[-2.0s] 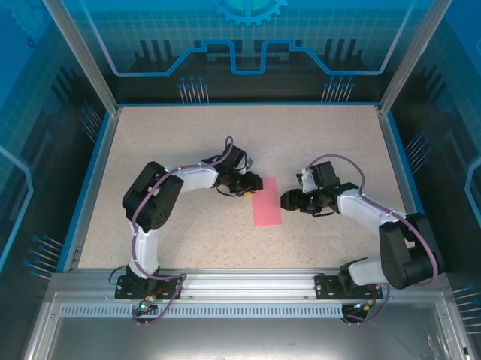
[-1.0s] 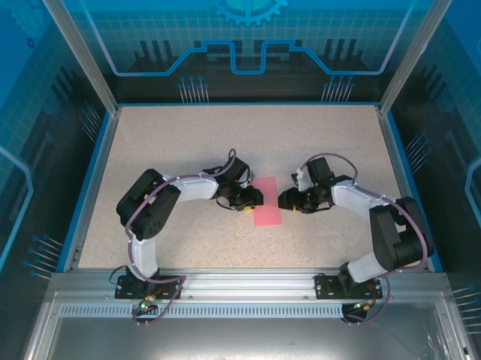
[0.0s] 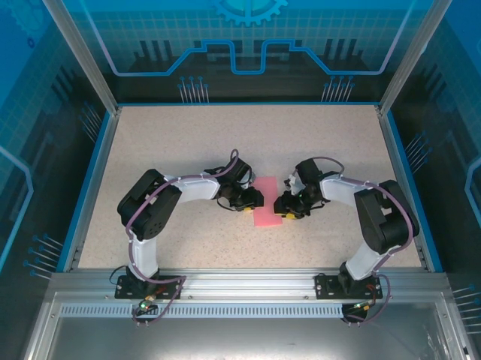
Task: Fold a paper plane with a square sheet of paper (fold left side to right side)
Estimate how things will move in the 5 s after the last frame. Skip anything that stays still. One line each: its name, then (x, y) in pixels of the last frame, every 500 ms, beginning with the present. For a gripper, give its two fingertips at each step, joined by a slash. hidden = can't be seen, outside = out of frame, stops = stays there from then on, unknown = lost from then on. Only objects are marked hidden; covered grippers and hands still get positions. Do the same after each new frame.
robot's left gripper: (254, 209)/(262, 207) (254, 209)/(262, 207) (251, 197)/(262, 197) (242, 204)/(254, 206) (254, 213)/(266, 222) (272, 215)/(286, 227) (270, 211)/(284, 222) (271, 214)/(275, 217) (272, 216)/(272, 216) (269, 213)/(269, 213) (266, 210)/(266, 210)
robot's right gripper: (275, 213)/(282, 216) (274, 214)/(281, 216) (271, 211)/(278, 214) (270, 207)/(278, 210) (267, 194)/(274, 197) (266, 192)/(273, 196) (266, 192)/(273, 196) (266, 194)/(273, 198) (266, 191)/(273, 195) (283, 163)/(292, 167) (294, 194)/(298, 195)

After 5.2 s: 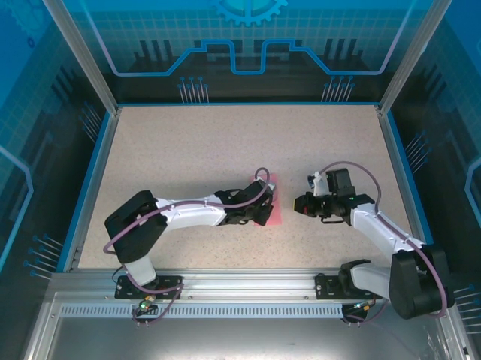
robot's left gripper: (265, 210)/(265, 210) (263, 208)/(263, 208) (259, 208)/(259, 208) stops
robot's right gripper: (293, 206)/(293, 206) (280, 218)/(280, 218) stops

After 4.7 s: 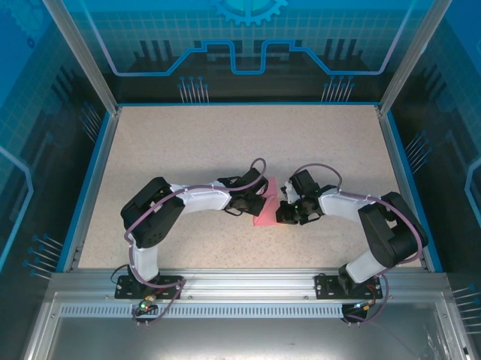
robot's left gripper: (256, 206)/(256, 206) (256, 207)/(256, 207) (256, 206)/(256, 206) (257, 206)/(257, 206) (257, 206)/(257, 206) (257, 206)/(257, 206) (258, 205)/(258, 205) (259, 205)/(259, 205) (257, 204)/(261, 206) (259, 201)/(267, 204) (266, 219)/(272, 221)
robot's right gripper: (278, 220)/(278, 220) (278, 220)/(278, 220) (278, 220)/(278, 220) (277, 220)/(277, 220) (276, 208)/(276, 208) (267, 200)/(267, 200) (267, 201)/(267, 201) stops

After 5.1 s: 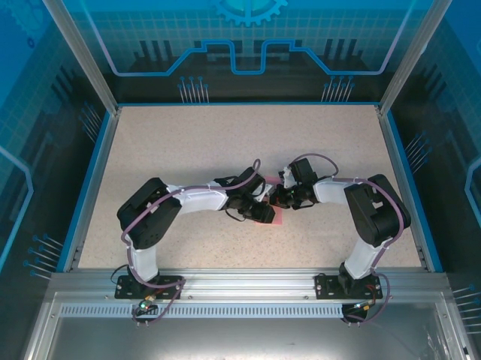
robot's left gripper: (265, 219)/(271, 220) (260, 219)/(266, 220) (256, 219)/(259, 220) (250, 222)/(251, 222) (256, 217)/(259, 217) stops
robot's right gripper: (270, 203)/(270, 203) (270, 203)/(270, 203) (270, 203)/(270, 203) (270, 203)/(270, 203) (270, 204)/(270, 204) (272, 202)/(272, 202) (265, 212)/(265, 212) (262, 211)/(262, 211) (265, 213)/(265, 213) (270, 212)/(270, 212) (280, 206)/(280, 206)

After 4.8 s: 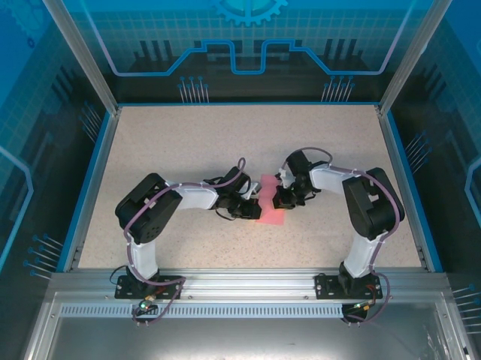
robot's left gripper: (258, 218)/(259, 218) (258, 217)/(259, 218) (258, 217)/(259, 217) (259, 217)/(259, 217) (263, 218)/(264, 218) (267, 217)/(268, 217) (262, 219)/(263, 219) (249, 221)/(251, 221) (249, 206)/(258, 207) (259, 201)/(265, 202) (257, 201)/(258, 202)
robot's right gripper: (275, 208)/(275, 208) (282, 204)/(282, 204) (290, 200)/(290, 200) (274, 202)/(274, 202) (274, 207)/(274, 207) (274, 208)/(274, 208) (274, 208)/(274, 208) (274, 208)/(274, 208) (281, 197)/(292, 198) (284, 207)/(296, 208) (280, 204)/(291, 209)

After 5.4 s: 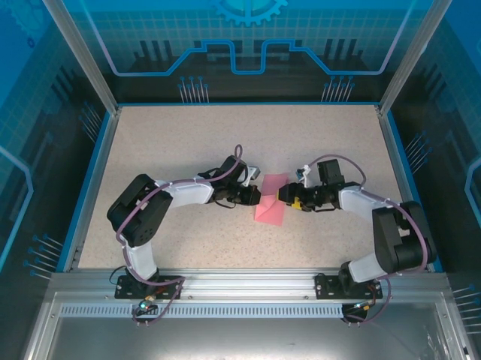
pink paper sheet: (271, 200) (271, 197) (271, 178) (258, 167) (252, 160) (253, 164) (246, 176) (237, 189) (237, 204) (239, 215) (247, 214)
robot's left gripper: (258, 200)/(259, 200) (255, 198)/(261, 199) (228, 182)/(245, 180) (239, 173)/(247, 174) (246, 173)/(248, 174) (246, 178)/(246, 178) (239, 190)/(239, 190) (226, 200)/(226, 200) (236, 214)/(236, 214) (243, 221)/(247, 223) (254, 211)/(269, 215)
robot's right gripper: (276, 198)/(287, 203) (272, 199)/(272, 199) (275, 182)/(275, 182) (267, 166)/(267, 166) (259, 166)/(259, 166) (261, 170)/(263, 169) (316, 177)/(334, 182) (329, 185)/(351, 193) (325, 191)/(347, 200) (324, 191)/(345, 200) (317, 193)/(336, 202)

